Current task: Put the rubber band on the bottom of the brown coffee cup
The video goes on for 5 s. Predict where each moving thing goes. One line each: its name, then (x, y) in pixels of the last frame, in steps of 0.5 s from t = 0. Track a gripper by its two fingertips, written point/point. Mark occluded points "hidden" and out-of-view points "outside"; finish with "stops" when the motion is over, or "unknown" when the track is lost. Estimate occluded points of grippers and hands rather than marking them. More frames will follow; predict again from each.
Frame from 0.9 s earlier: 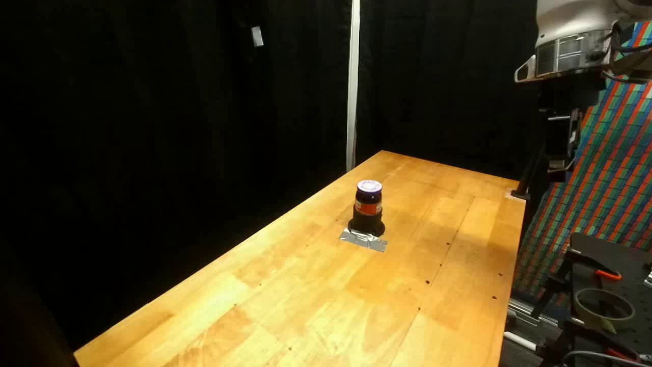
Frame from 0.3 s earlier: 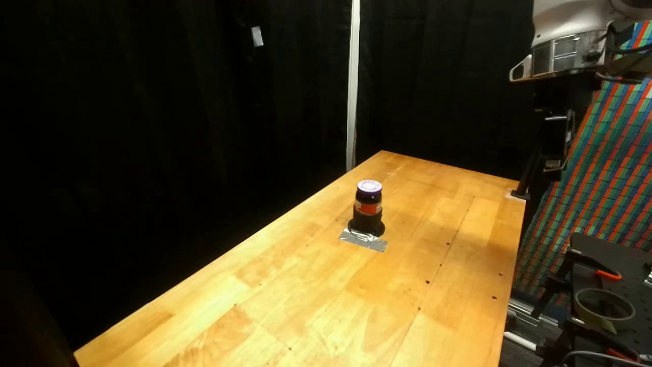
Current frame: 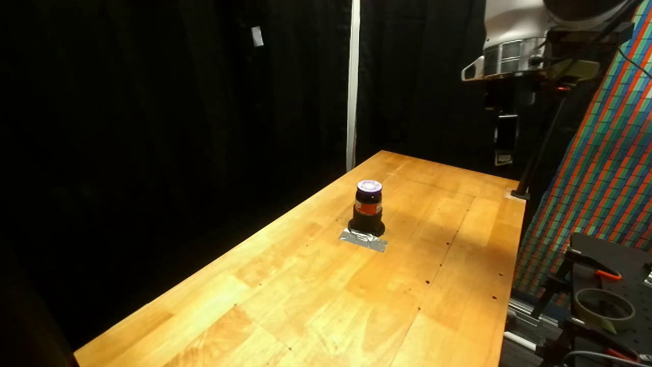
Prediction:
thin rubber band: (504, 166) (419, 166) (371, 169) (367, 177) (362, 185) (364, 192) (375, 194) (378, 196) (377, 198) (378, 196) (380, 193)
gripper: (505, 163)/(506, 173) (420, 164)/(415, 174) (376, 166)/(367, 177) (362, 177)/(353, 188) (365, 186)/(357, 197) (370, 189)/(362, 201) (393, 187)/(388, 202) (401, 186)/(397, 202) (398, 194)/(396, 211) (397, 201)/(396, 209) (406, 196)/(406, 198)

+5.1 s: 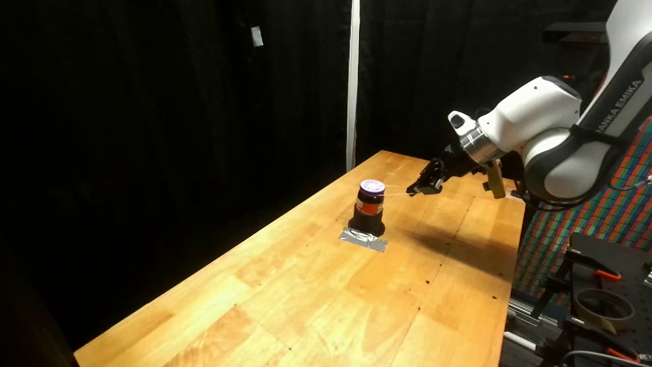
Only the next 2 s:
gripper: (408, 192)/(408, 195) (408, 200)/(407, 202) (391, 181)/(390, 184) (402, 167)/(397, 181) (437, 163)/(430, 186)

